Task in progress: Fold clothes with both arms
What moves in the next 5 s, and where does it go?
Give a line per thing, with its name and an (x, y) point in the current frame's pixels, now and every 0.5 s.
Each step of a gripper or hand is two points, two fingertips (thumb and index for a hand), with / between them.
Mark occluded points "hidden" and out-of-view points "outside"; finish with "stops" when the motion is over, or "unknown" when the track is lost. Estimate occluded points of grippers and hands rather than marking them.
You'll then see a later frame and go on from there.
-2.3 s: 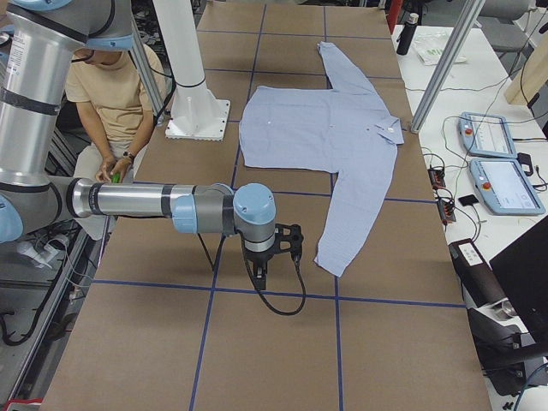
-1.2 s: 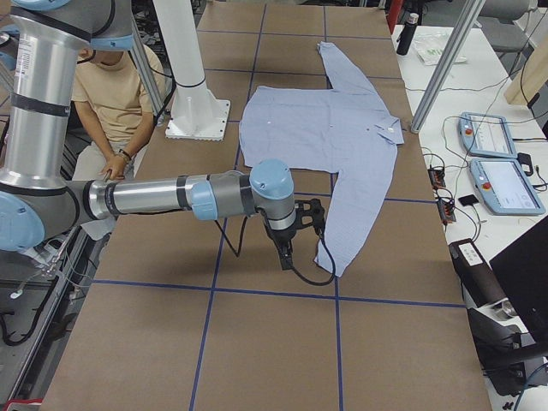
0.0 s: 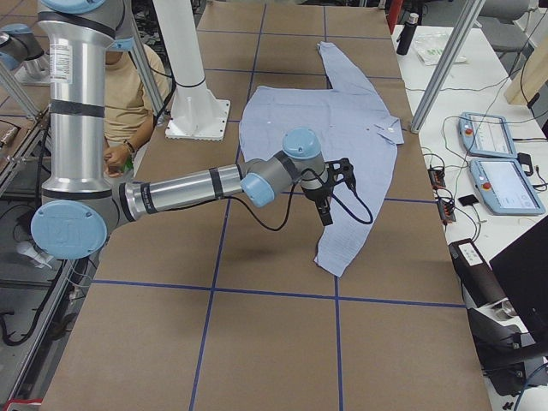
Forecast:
green-handled stick: (121, 188) (125, 177) (130, 165) (134, 154) hidden hidden hidden hidden hidden hidden (121, 159)
hand on the left: (118, 154)/(121, 161) (124, 137)/(126, 144) (130, 120)/(132, 127) (135, 103)/(138, 110) outside outside outside outside outside outside (112, 114)/(118, 121)
hand on the right: (106, 154)/(107, 163) outside outside outside outside outside outside outside outside outside (118, 161)/(119, 170)
robot's right gripper: (322, 199)/(329, 223) (325, 220)/(329, 245) (320, 241)/(323, 263) (318, 247)/(321, 266) (318, 251)/(321, 268) (323, 255)/(325, 270) (324, 257)/(325, 269) (323, 257)/(325, 268) (325, 260)/(325, 260) (338, 227)/(338, 227) (362, 157)/(362, 158)

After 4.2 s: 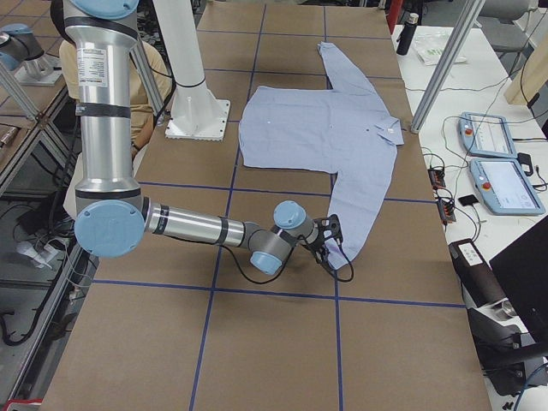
light blue shirt: (331, 140) (330, 136) (329, 132) (326, 128) stops
hand on the left: outside outside (112, 114)/(118, 120) (110, 110)/(116, 116) (107, 115)/(112, 121) (105, 120)/(109, 125) (103, 124)/(106, 129) (103, 124)/(106, 130) stops
robot's right gripper: (327, 252)/(327, 252) (352, 198)/(352, 198) (362, 132)/(362, 132) (364, 98)/(364, 98) (359, 89)/(359, 90) (347, 90)/(347, 91) (344, 77)/(343, 86) (353, 91)/(352, 104) (351, 108)/(350, 122) (348, 109)/(345, 121) (349, 100)/(346, 109)

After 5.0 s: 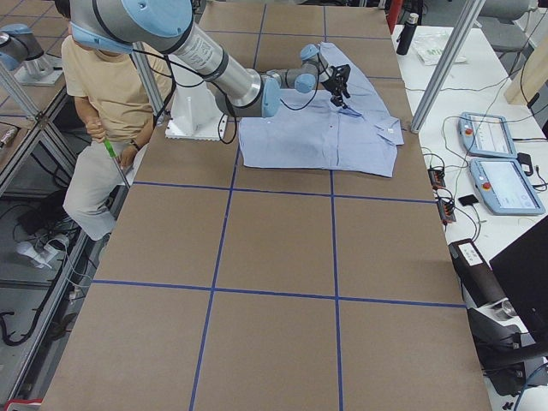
hand on the left: (101, 128)/(104, 134) (100, 130)/(103, 136) (100, 132)/(102, 138) (98, 134)/(100, 140) (98, 136)/(99, 142) (98, 138)/(100, 143) (98, 140)/(101, 145) (99, 144)/(102, 150) (99, 151)/(103, 158) (100, 157)/(104, 165) (102, 156)/(106, 164)
robot's left gripper: outside outside outside outside (334, 4)/(329, 11) (327, 28)/(327, 32) (323, 40)/(323, 44) (324, 44)/(325, 48) (325, 46)/(325, 48) (327, 48)/(327, 48) (344, 52)/(344, 52)
robot's right gripper: (349, 98)/(346, 108) (349, 82)/(348, 87) (353, 77)/(351, 83) (367, 70)/(366, 81) (368, 80)/(370, 95) (372, 115)/(381, 135) (366, 140)/(378, 162) (364, 140)/(376, 162) (364, 140)/(376, 162) (364, 142)/(375, 164) (363, 144)/(374, 166)

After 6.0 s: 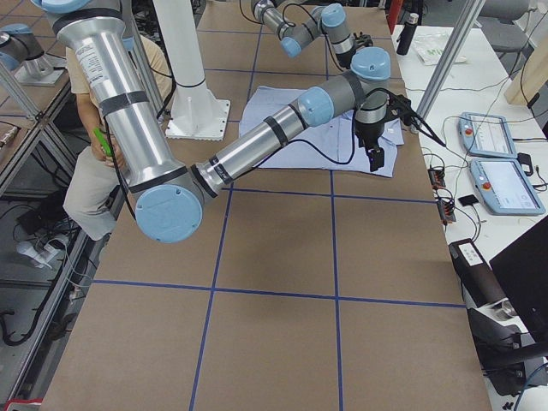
hand on the left: (105, 154)/(111, 163) (101, 152)/(107, 161) (96, 150)/(104, 160) (98, 150)/(105, 159) (104, 150)/(110, 158) (110, 151)/(115, 158) (104, 152)/(106, 160) (96, 152)/(95, 163) (96, 152)/(96, 163) (97, 152)/(99, 163) (101, 154)/(102, 166)
hand on the right: (111, 158)/(113, 165) (107, 160)/(110, 168) (104, 162)/(106, 170) (103, 162)/(104, 170) (104, 161)/(103, 169) (106, 159)/(101, 167) (108, 158)/(104, 168) (111, 158)/(108, 169) (112, 158)/(108, 168) (112, 158)/(108, 168) (112, 156)/(107, 164)
robot's left gripper: (358, 89)/(358, 89) (351, 104)/(351, 104) (347, 117)/(348, 117) (338, 124)/(341, 131) (334, 119)/(337, 130) (321, 92)/(320, 102) (304, 62)/(300, 70) (289, 52)/(286, 59) (274, 67)/(274, 74) (273, 81)/(273, 86) (267, 85)/(267, 88)
robot's right gripper: (362, 148)/(373, 170) (362, 149)/(373, 171) (362, 150)/(373, 172) (362, 150)/(373, 172) (360, 144)/(368, 166) (339, 127)/(341, 147) (296, 121)/(294, 139) (265, 129)/(262, 147) stops

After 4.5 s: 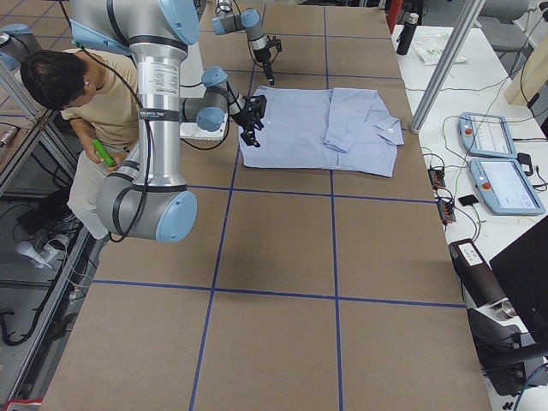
hand on the left: (97, 152)/(98, 163) (101, 154)/(102, 166) (100, 148)/(102, 158) (97, 136)/(100, 144) (94, 129)/(99, 135) (94, 128)/(99, 134) (96, 131)/(101, 136) stops
hand on the right: (112, 158)/(108, 168) (112, 157)/(107, 164) (111, 155)/(105, 162) (109, 153)/(104, 160) (108, 151)/(102, 159) (107, 150)/(102, 158) (108, 152)/(104, 159) (108, 152)/(104, 160) (107, 152)/(102, 160) stops
robot's left gripper: (273, 81)/(273, 86) (267, 85)/(267, 88) (263, 86)/(263, 89) stops
robot's right gripper: (262, 129)/(259, 147) (261, 129)/(258, 146) (260, 128)/(257, 146) (260, 128)/(257, 146) (260, 128)/(257, 146) (259, 129)/(256, 147) (255, 143)/(252, 161) (253, 153)/(249, 167) (254, 154)/(251, 163) (252, 158)/(250, 167) (248, 160)/(246, 169)

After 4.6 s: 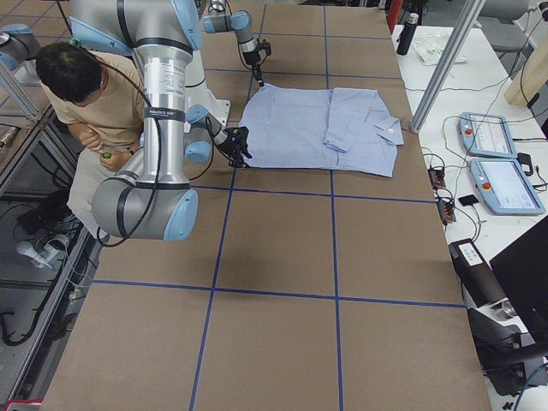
light blue shirt: (319, 130) (319, 130) (319, 130) (319, 129) (320, 127) (321, 125) (316, 126) (310, 126) (305, 127) (311, 129) (316, 131)
robot's left gripper: (263, 87)/(263, 87) (263, 87)/(263, 87) (263, 87)/(263, 87) (263, 87)/(263, 87) (262, 88)/(262, 88) (261, 83)/(261, 83) (245, 44)/(245, 44) (253, 47)/(253, 47) (292, 59)/(292, 60) (320, 58)/(320, 58) (336, 79)/(336, 79)
robot's right gripper: (251, 159)/(249, 168) (247, 160)/(246, 168) (246, 162)/(245, 167) (246, 163)/(246, 167) (246, 165)/(246, 166) (247, 151)/(247, 151) (238, 110)/(238, 111) (249, 110)/(248, 111) (283, 116)/(283, 117) (316, 123)/(316, 123) (330, 127)/(330, 127)

